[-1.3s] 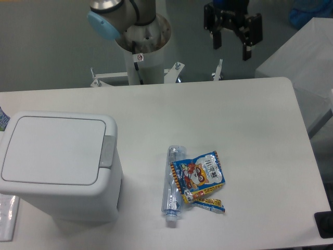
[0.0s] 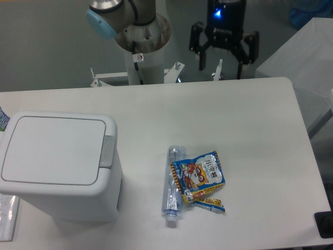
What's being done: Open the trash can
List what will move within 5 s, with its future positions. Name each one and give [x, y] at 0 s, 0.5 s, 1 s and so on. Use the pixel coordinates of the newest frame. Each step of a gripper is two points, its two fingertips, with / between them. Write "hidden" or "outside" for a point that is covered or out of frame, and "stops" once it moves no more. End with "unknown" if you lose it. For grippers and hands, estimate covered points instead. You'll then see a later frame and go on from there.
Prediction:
white trash can lid: [54, 151] [54, 151] [54, 151] [54, 151] [54, 151] [54, 151] [54, 151] [54, 151] [54, 151] [42, 146] [21, 138]
gripper: [229, 84]/[194, 76] [200, 122]/[160, 118] [167, 145]/[127, 143] [148, 156]/[107, 153] [142, 167]/[101, 164] [144, 170]/[103, 167] [144, 170]/[104, 168] stops

